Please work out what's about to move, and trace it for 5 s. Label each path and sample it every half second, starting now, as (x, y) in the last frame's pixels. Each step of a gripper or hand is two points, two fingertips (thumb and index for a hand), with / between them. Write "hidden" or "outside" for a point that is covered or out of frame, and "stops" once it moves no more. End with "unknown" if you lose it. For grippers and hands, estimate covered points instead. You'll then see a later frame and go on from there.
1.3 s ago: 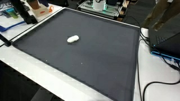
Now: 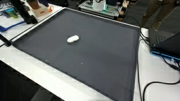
gripper: outside (72, 5)/(84, 5) (68, 5)/(81, 5) (69, 10)/(81, 10) (72, 13)/(84, 13) (71, 13)/(83, 14) (61, 6)/(74, 8) (68, 19)/(80, 20) (72, 26)/(83, 26) (73, 25)/(84, 25) (71, 25)/(83, 26)

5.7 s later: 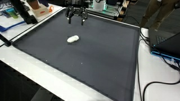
gripper: (71, 25)/(83, 26) (71, 24)/(83, 26) (70, 24)/(82, 25) (70, 22)/(82, 24) (70, 22)/(83, 23) (68, 18)/(81, 20) (66, 17)/(79, 21) (67, 26)/(79, 29) (62, 23)/(74, 27) (58, 24)/(70, 29) (59, 28)/(71, 32)

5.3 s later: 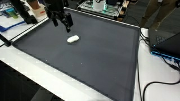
gripper: (58, 27)/(69, 32) (59, 24)/(69, 31) (59, 26)/(69, 32) (59, 28)/(69, 34) (62, 31)/(70, 36) (63, 32)/(70, 38) (64, 33)/(71, 39) (63, 24)/(73, 29) (69, 15)/(80, 19) (82, 7)/(92, 11) (82, 8)/(93, 11)

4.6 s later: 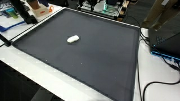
teal scoop with black grip block: hidden hidden hidden hidden hidden hidden (116, 11) (114, 11) (113, 10) (112, 9) (111, 9)
human hand: outside outside outside outside outside outside (118, 9)/(112, 13) (116, 8)/(110, 12) (115, 6)/(108, 10) (114, 5)/(107, 9) (114, 4)/(107, 8)
gripper: (82, 7)/(92, 11) (82, 9)/(93, 12) (86, 9)/(100, 8) (94, 6)/(109, 7) (94, 5)/(109, 5) (95, 2)/(109, 3) (100, 1)/(114, 1) (102, 1)/outside (105, 2)/(115, 2) (104, 2)/(114, 1) (105, 1)/(114, 0)

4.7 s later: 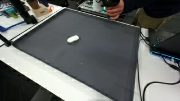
teal scoop with black grip block: (111, 8) (112, 9) (112, 10) (112, 10) (113, 11) (113, 12) (112, 10) (112, 10) (111, 10) (110, 11) (109, 11)
human hand: (113, 4)/(106, 8) (114, 4)/(107, 8) (114, 5)/(107, 8) (115, 5)/(108, 9) (115, 6)/(108, 10) (115, 6)/(108, 11) (115, 4)/(108, 8) (114, 4)/(107, 8) (129, 6)/(123, 10) (152, 8)/(147, 13) (174, 10)/(171, 15)
gripper: (103, 1)/outside (105, 1)/(114, 0) (103, 0)/outside (105, 1)/(114, 0) (105, 1)/(114, 0) outside outside (106, 1)/(114, 0) (106, 1)/(114, 0) (106, 1)/outside (104, 0)/outside

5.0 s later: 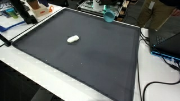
teal scoop with black grip block: (109, 11) (89, 7) (79, 9) (73, 13) (72, 18) (72, 22) (73, 25) (73, 28) (74, 24) (86, 11) (105, 4)
human hand: (174, 10)/(171, 15) (175, 11)/(172, 15) (176, 11)/(173, 15) (176, 11)/(173, 15) (176, 11)/(173, 15) (175, 11)/(172, 15) (175, 11)/(172, 16) (176, 11)/(173, 16) (175, 14)/(173, 18) (172, 18)/(170, 23) (159, 15)/(157, 20)
gripper: (104, 0)/outside outside outside (67, 6)/(74, 8) (67, 11)/(73, 13) (67, 15)/(74, 17) (70, 21)/(76, 23) (69, 23)/(75, 24) (68, 22)/(74, 24) (80, 1)/(87, 2) outside

